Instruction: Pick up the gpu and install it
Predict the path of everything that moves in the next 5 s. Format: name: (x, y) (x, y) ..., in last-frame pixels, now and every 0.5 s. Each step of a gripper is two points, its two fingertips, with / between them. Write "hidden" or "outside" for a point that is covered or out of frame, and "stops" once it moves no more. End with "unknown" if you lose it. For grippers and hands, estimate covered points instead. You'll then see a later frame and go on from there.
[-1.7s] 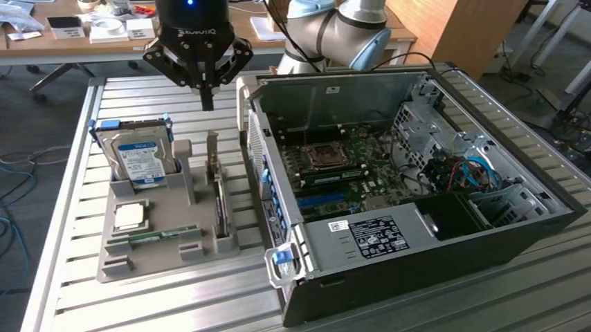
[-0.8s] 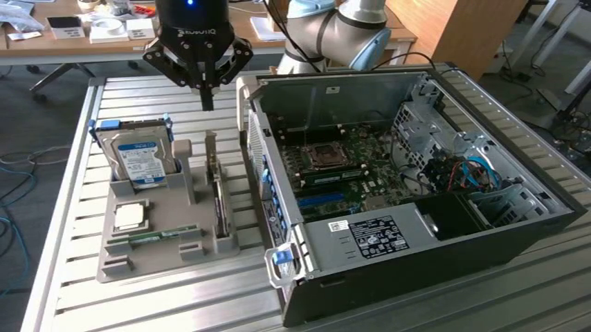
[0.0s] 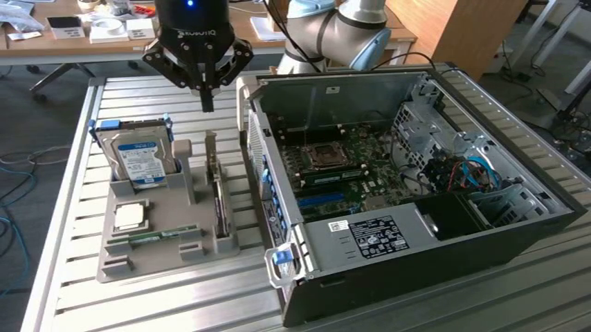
gripper: (208, 109)/(208, 109) (209, 116)/(208, 116) (209, 123)/(209, 123) (210, 129)/(209, 130) (210, 134)/(210, 134) stops

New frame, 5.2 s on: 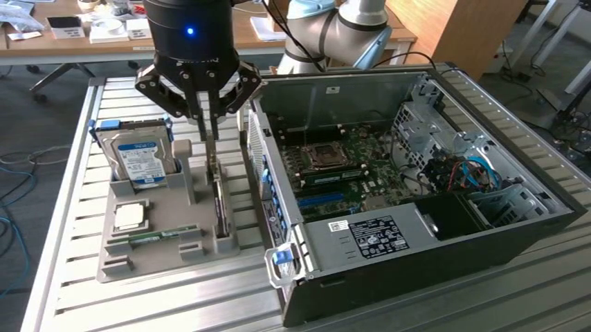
gripper: (213, 138)/(208, 138) (220, 137)/(201, 139) (221, 137)/(200, 139) (221, 138)/(200, 140) (221, 141)/(201, 144) (222, 145)/(202, 147) (222, 148)/(202, 151) stops

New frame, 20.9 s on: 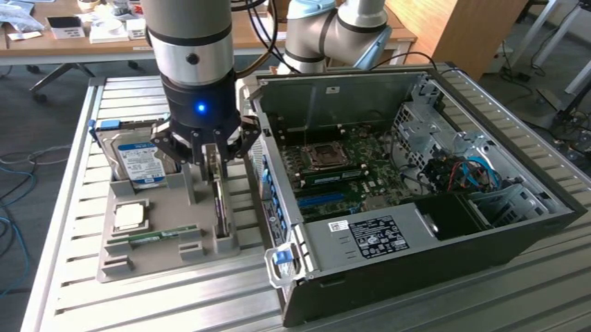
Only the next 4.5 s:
gripper: (226, 175)/(208, 177) (226, 175)/(208, 177) (226, 175)/(208, 178) (226, 178)/(208, 180) (226, 181)/(209, 183) (227, 184)/(209, 186) (227, 184)/(209, 186) (227, 186)/(210, 188) stops

